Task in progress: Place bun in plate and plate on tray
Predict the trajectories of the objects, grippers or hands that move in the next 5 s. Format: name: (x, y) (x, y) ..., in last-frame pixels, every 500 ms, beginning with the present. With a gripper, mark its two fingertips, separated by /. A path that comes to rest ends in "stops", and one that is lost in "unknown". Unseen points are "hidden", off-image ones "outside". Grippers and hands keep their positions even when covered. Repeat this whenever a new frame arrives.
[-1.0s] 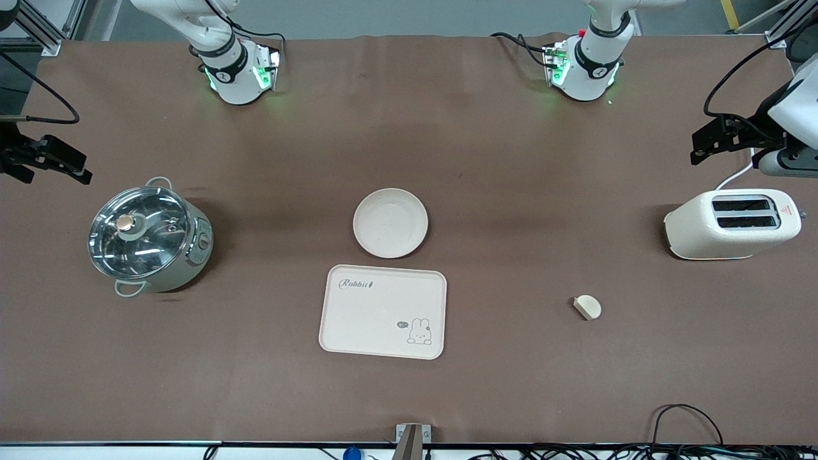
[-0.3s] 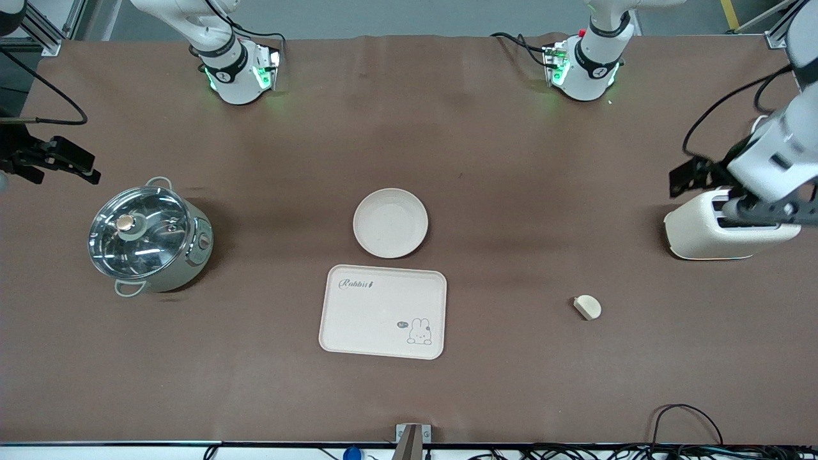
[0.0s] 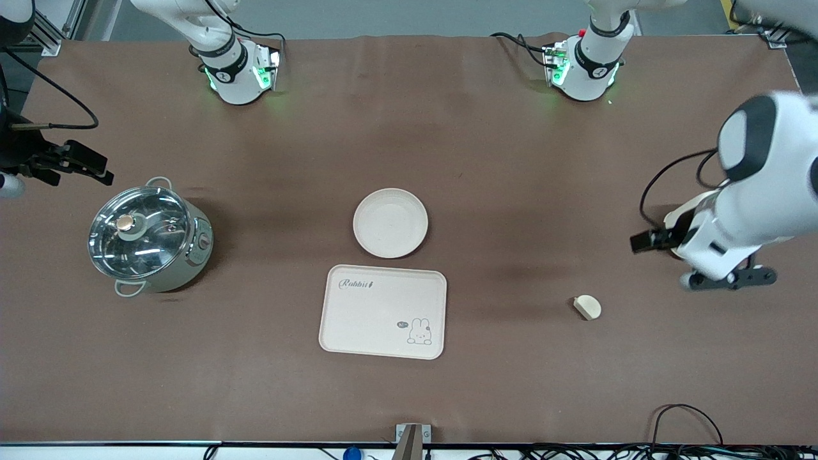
small white bun: (587, 307) (587, 307) (587, 307) (586, 306) (584, 304) hidden hidden hidden (392, 229) (392, 233) (391, 248)
round cream plate: (390, 222) (390, 222) (390, 222) (390, 222) (390, 222) (390, 222) (390, 222) (390, 222) (390, 222) (390, 227) (390, 241)
robot's left gripper: (636, 250)/(681, 245) (604, 300)/(635, 279) (585, 319)/(609, 297) (579, 312)/(596, 297) (571, 308)/(578, 302) (478, 279)/(487, 273) (395, 233)/(405, 228) (376, 233)/(400, 220) (421, 261)/(453, 242) (546, 278)/(590, 266) (641, 252)/(693, 246)
robot's right gripper: (60, 181)/(109, 181) (78, 182)/(124, 181) (94, 192)/(138, 189) (147, 211)/(188, 211) (245, 230)/(276, 232) (306, 229)/(336, 229) (334, 223)/(362, 223) (336, 226)/(360, 226) (349, 224)/(362, 223) (356, 228)/(358, 228) (356, 233)/(358, 234)

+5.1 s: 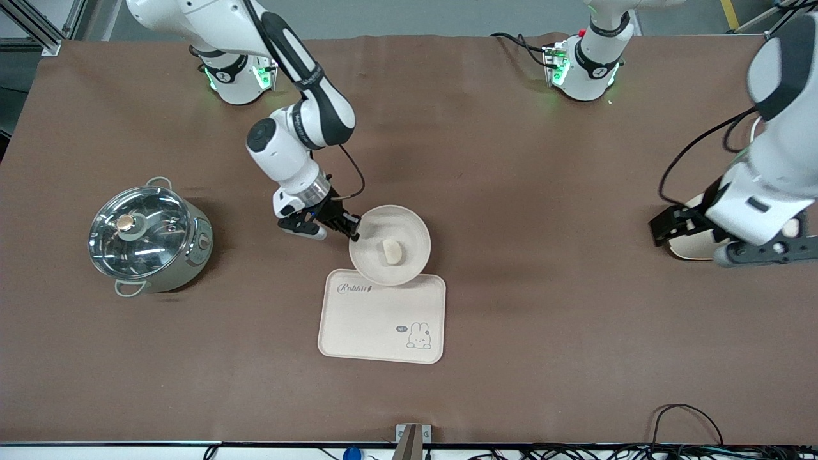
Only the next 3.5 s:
small white bun: (391, 252) (388, 293) (384, 309) (381, 321) stops
round cream plate: (390, 244) (387, 286) (383, 302) (380, 314) stops
robot's left gripper: (659, 241)/(713, 237) (692, 195)/(750, 195) (688, 161)/(744, 160) (682, 163)/(737, 163) stops
robot's right gripper: (354, 239)/(356, 239) (350, 280)/(352, 280) (343, 300)/(345, 300) (340, 307)/(347, 310) (302, 302)/(327, 312) (211, 265)/(241, 270) (77, 218)/(122, 221) (13, 196)/(64, 198)

